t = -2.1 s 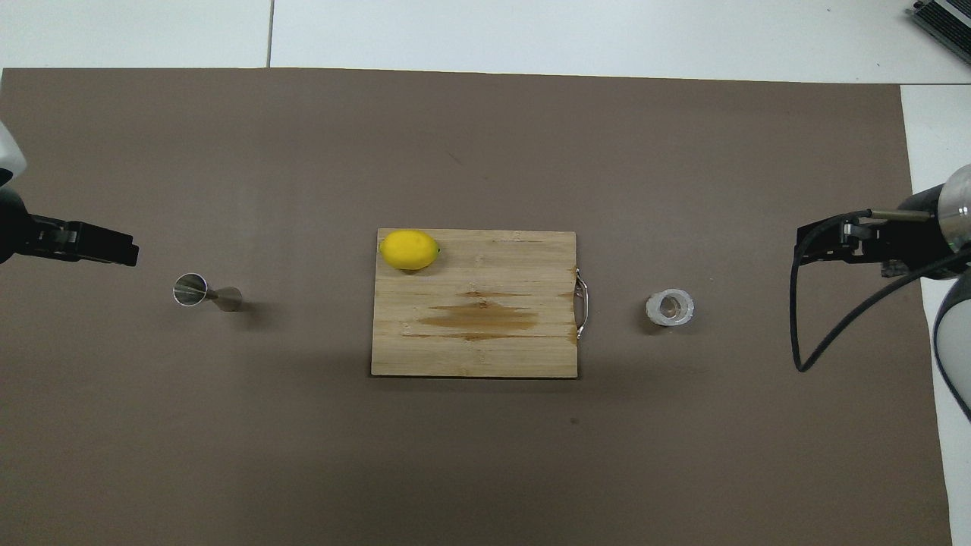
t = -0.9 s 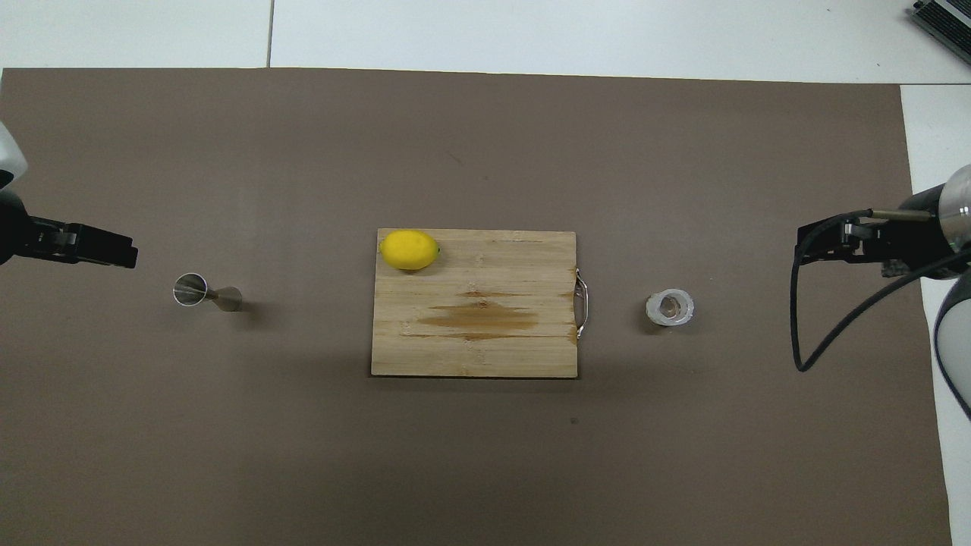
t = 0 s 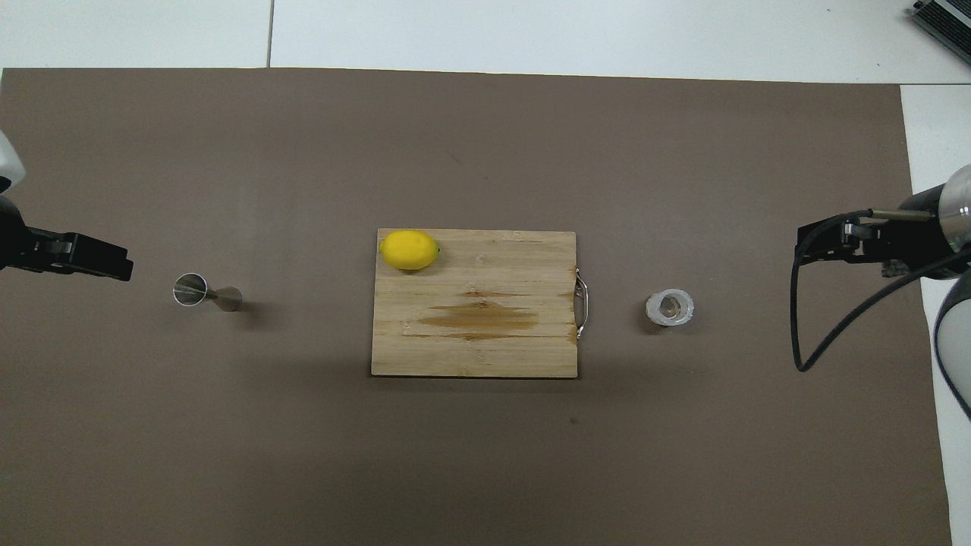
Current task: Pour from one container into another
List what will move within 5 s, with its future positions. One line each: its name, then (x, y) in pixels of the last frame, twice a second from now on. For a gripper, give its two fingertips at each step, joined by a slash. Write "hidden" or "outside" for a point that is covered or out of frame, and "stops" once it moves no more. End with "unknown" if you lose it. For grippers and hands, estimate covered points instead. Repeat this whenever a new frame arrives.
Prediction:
robot's left gripper: (124, 269)/(42, 262) (119, 271)/(40, 273) (112, 259)/(47, 286) (105, 252)/(58, 300) (106, 245)/(78, 304) (140, 241)/(123, 300) (167, 248)/(156, 303) (179, 248)/(171, 304) (188, 248)/(180, 305) (194, 252)/(185, 308) (199, 259)/(190, 316)

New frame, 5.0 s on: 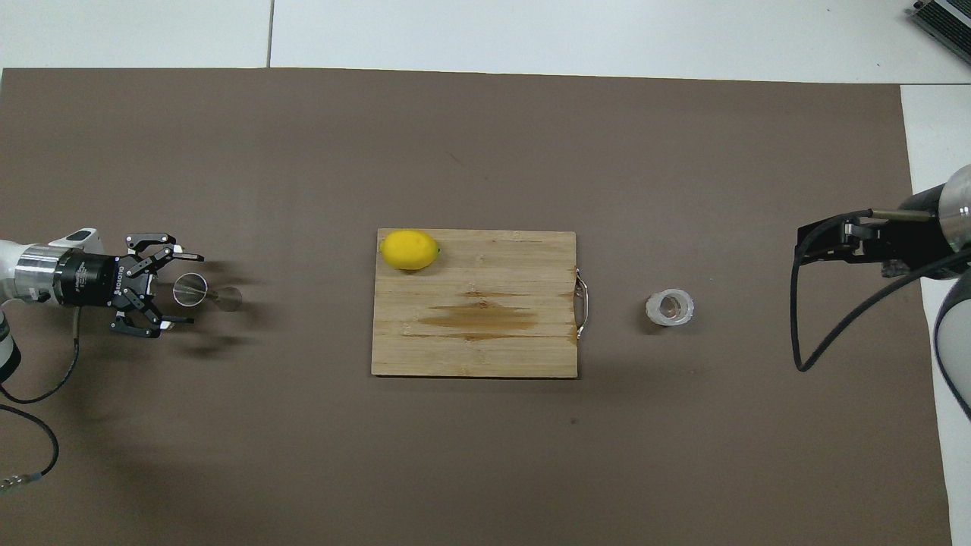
steel jigger: (205, 293) (205, 293) (205, 293) (205, 293) (205, 293) (205, 294) (206, 285) (215, 262) (237, 233) (295, 218) (371, 217)
robot's left gripper: (200, 260)/(190, 317) (201, 264)/(192, 321) (203, 266)/(194, 319) (205, 270)/(198, 316) (206, 275)/(200, 312) (207, 282)/(203, 307) (205, 272)/(202, 298) (219, 246)/(216, 273) (239, 219)/(236, 247) (303, 197)/(302, 226) (380, 199)/(382, 228)

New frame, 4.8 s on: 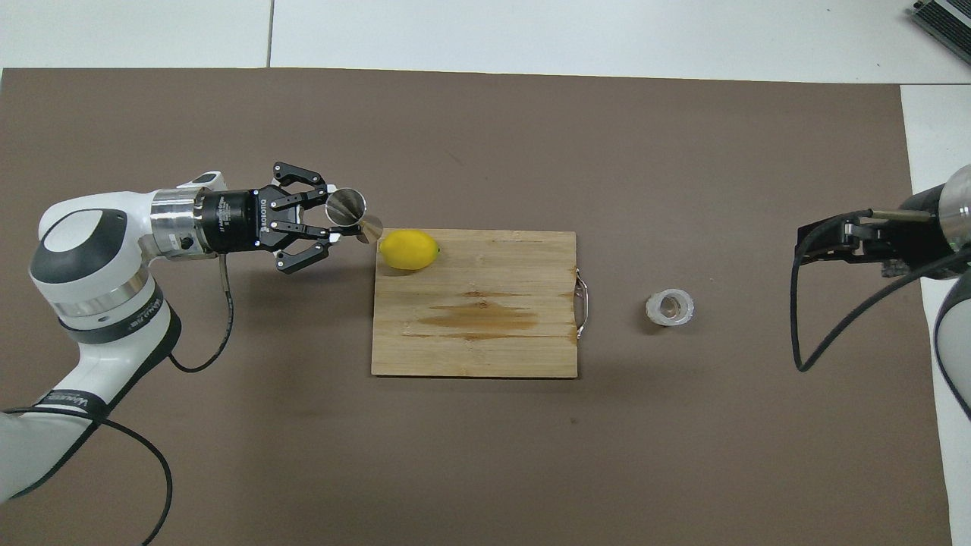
steel jigger: (352, 214) (405, 224) (447, 248) (489, 283) (497, 303) (493, 321) stops
robot's left gripper: (359, 197)/(361, 226) (410, 207)/(414, 235) (446, 230)/(450, 258) (498, 267)/(501, 296) (500, 287)/(503, 314) (495, 306)/(497, 332) (494, 309)/(497, 335) (494, 309)/(497, 338) (484, 293)/(490, 351) (456, 282)/(459, 341) (384, 273)/(374, 334)
robot's right gripper: (884, 266)/(801, 255) (884, 266)/(801, 255) (884, 266)/(801, 255) (884, 266)/(801, 255) (883, 266)/(801, 255) (878, 266)/(795, 256) (850, 252)/(776, 269) (797, 251)/(748, 298) (745, 254)/(730, 313) (709, 268)/(710, 325) (693, 282)/(698, 337)

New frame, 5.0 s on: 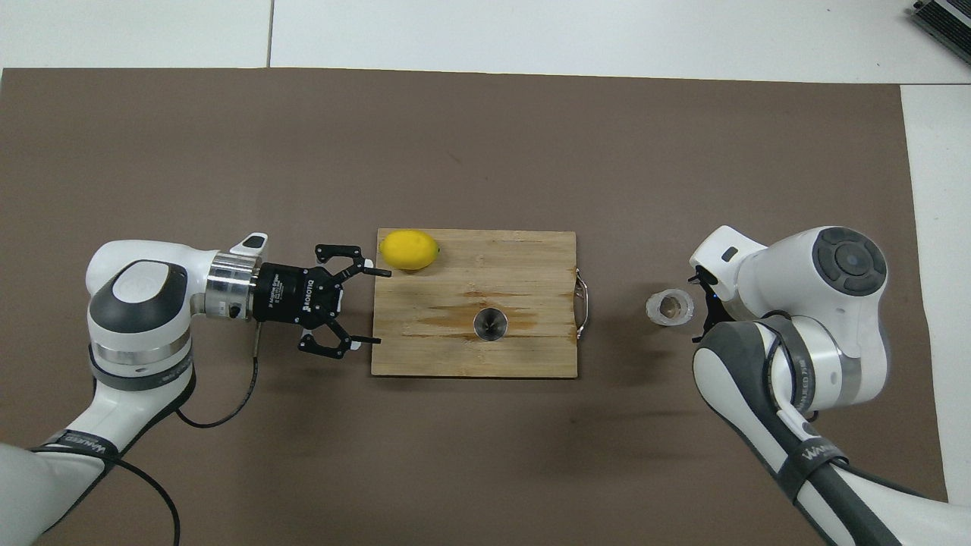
small clear glass: (669, 308) (669, 308) (669, 308) (669, 308) (667, 310) (666, 310) (663, 310) (659, 306) (633, 302) (606, 297) (580, 296)
robot's left gripper: (387, 274)/(378, 335) (324, 257)/(304, 317) (293, 246)/(262, 299) (268, 232)/(229, 275) (233, 210)/(183, 243) (206, 174)/(149, 194) (169, 158)/(101, 164) (122, 199)/(38, 201) (132, 218)/(50, 219) (132, 222)/(50, 221) (140, 229)/(60, 228)
robot's right gripper: (694, 282)/(699, 337) (677, 283)/(683, 335) (670, 288)/(674, 339) (669, 290)/(673, 342) (668, 294)/(670, 333) (667, 299)/(669, 327) (667, 299)/(669, 326) (663, 293)/(665, 321) (645, 277)/(646, 306) (610, 277)/(610, 307) (589, 280)/(589, 312)

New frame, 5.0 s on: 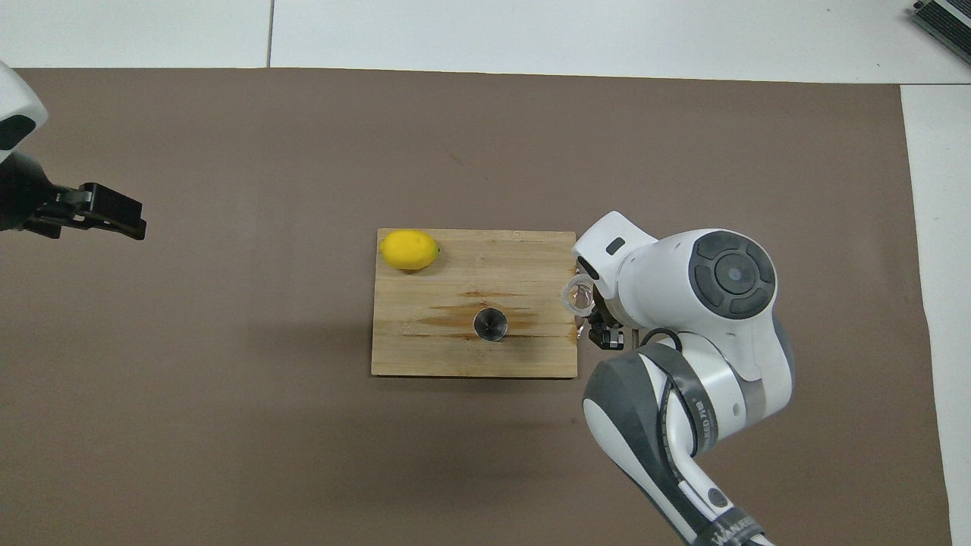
small clear glass: (581, 296) (557, 301) hidden hidden (540, 291) (536, 290) (527, 290) (518, 293) stops
robot's right gripper: (590, 280)/(590, 312) (575, 280)/(574, 314) (559, 275)/(557, 308) (553, 272)/(554, 305) (541, 276)/(548, 308) (534, 268)/(545, 298) (523, 267)/(539, 295) (518, 266)/(537, 291) (509, 270)/(530, 293) (515, 272)/(538, 294) (517, 271)/(540, 293)

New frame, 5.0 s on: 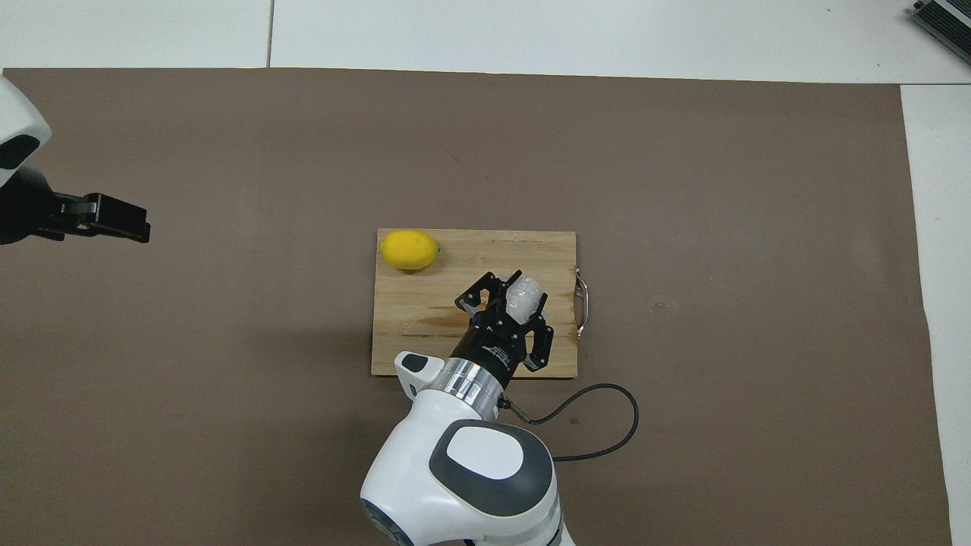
small clear glass: (522, 299) (520, 297) (521, 298) (531, 303) (561, 297) hidden (675, 293) (716, 298) (737, 305) (721, 305) (709, 307)
robot's left gripper: (142, 231)/(62, 230) (142, 231)/(62, 230) (142, 230)/(62, 229) (142, 229)/(61, 228) (141, 229)/(61, 228) (141, 229)/(60, 228) (141, 229)/(60, 228) (133, 227)/(52, 227) (103, 225)/(18, 226) (130, 236)/(46, 232) (139, 237)/(55, 232)
robot's right gripper: (517, 271)/(540, 292) (516, 271)/(540, 292) (515, 269)/(539, 290) (527, 276)/(547, 301) (552, 273)/(565, 302) (614, 266)/(618, 299) (669, 273)/(669, 306) (728, 284)/(730, 315) (739, 288)/(742, 316) (725, 289)/(727, 316) (713, 289)/(717, 319)

